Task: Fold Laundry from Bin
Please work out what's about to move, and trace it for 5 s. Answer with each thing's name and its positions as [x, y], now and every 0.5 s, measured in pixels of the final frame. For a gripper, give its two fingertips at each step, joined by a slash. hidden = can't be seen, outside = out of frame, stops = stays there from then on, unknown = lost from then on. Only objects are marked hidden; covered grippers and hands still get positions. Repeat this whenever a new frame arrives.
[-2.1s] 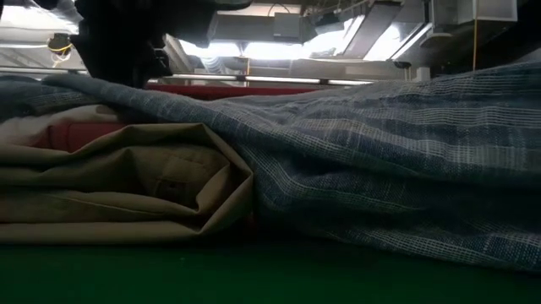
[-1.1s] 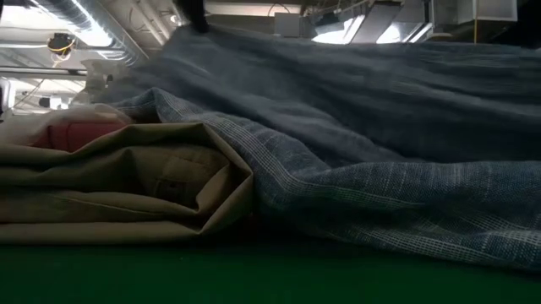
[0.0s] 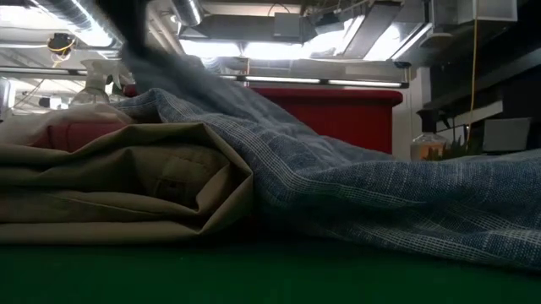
blue plaid garment: [355, 176] [365, 179] [368, 181] [367, 183] [365, 184] [365, 184] [364, 184] [364, 183] [360, 181] [342, 169] [342, 169]
left gripper: [134, 53]/[142, 52] [102, 90]/[111, 89] [108, 96]/[117, 95] [110, 95]/[120, 93] [111, 93]/[122, 92] [110, 92]/[121, 90] [105, 89]/[116, 88] [100, 87]/[110, 85] [101, 73]/[111, 72] [108, 21]/[118, 19] [108, 20]/[118, 19]

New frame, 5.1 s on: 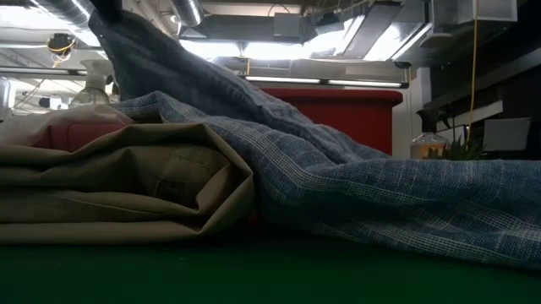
blue plaid garment: [342, 169] [342, 169] [341, 168] [337, 166] [334, 156] [335, 127] [340, 132] [351, 157] [351, 165] [348, 172] [347, 178]
left gripper: [108, 20]/[118, 19] [108, 19]/[118, 18] [103, 16]/[113, 14] [90, 10]/[100, 8] [79, 5]/[89, 3] outside outside outside outside outside [162, 103]/[172, 103]

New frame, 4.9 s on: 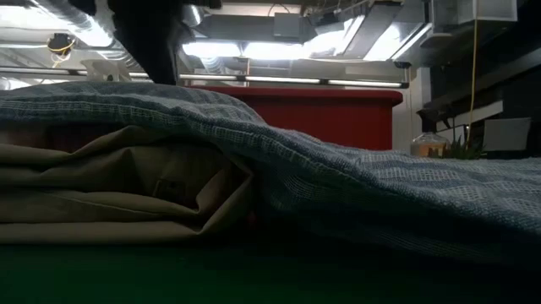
blue plaid garment: [347, 177] [348, 180] [348, 186] [347, 190] [347, 191] [347, 191] [347, 191] [347, 192] [347, 193] [347, 193] [342, 188]
folded khaki garment: [128, 186] [128, 185] [125, 184] [118, 183] [118, 183] [118, 183] [118, 183] [118, 185] [117, 187] [117, 187] [112, 188]
folded red garment: [83, 138] [87, 138] [106, 141] [94, 143] [93, 144] [93, 144] [93, 144] [92, 145] [91, 146] [90, 147] [82, 149]
folded white garment: [56, 123] [57, 124] [64, 127] [56, 130] [56, 131] [56, 131] [56, 131] [55, 132] [54, 133] [53, 133] [49, 134]
left gripper: [165, 97]/[175, 96] [149, 127]/[161, 127] [131, 148]/[144, 148] [117, 147]/[130, 147] [129, 133]/[145, 132] [155, 103]/[194, 113] [187, 95]/[255, 109] [218, 152]/[281, 162] [232, 188]/[281, 198] [237, 193]/[278, 202] [232, 196]/[257, 201]

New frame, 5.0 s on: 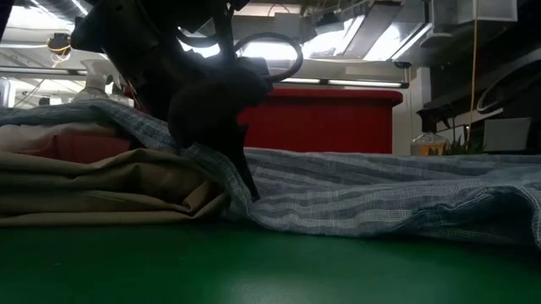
left gripper: [232, 196]/[257, 201] [232, 196]/[257, 201] [234, 196]/[260, 201] [235, 196]/[261, 201] [237, 196]/[265, 201] [237, 196]/[265, 201] [237, 196]/[265, 201] [233, 191]/[274, 195] [229, 163]/[319, 167] outside outside

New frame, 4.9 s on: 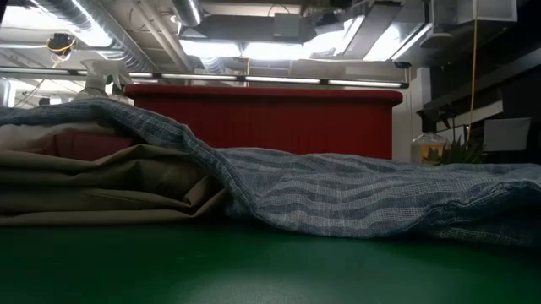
left gripper: outside [262, 91]/[537, 142] [238, 216]/[533, 222] [250, 256]/[536, 239] [261, 279]/[536, 247] [268, 277]/[533, 243] [274, 274]/[530, 238] [277, 273]/[528, 236] stops

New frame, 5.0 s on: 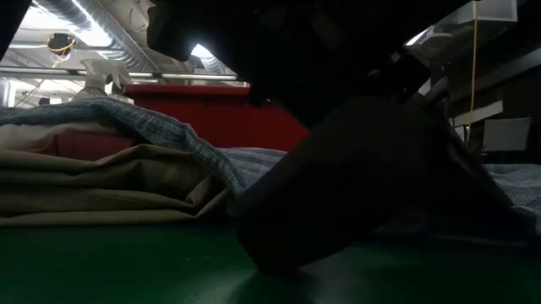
blue plaid garment: [342, 190] [346, 186] [356, 182] [358, 181] [355, 184] [356, 183] [358, 181] [357, 182] [356, 184] [355, 185] [358, 182]
left gripper: [281, 274]/[528, 236] [518, 174]/[535, 175] [501, 128]/[515, 123] [460, 152]/[473, 147] [461, 159]/[475, 153] [474, 135]/[495, 126] [497, 79]/[528, 65] [407, 159]/[538, 133] [358, 209]/[537, 182] [363, 204]/[534, 186] [517, 129]/[534, 125]

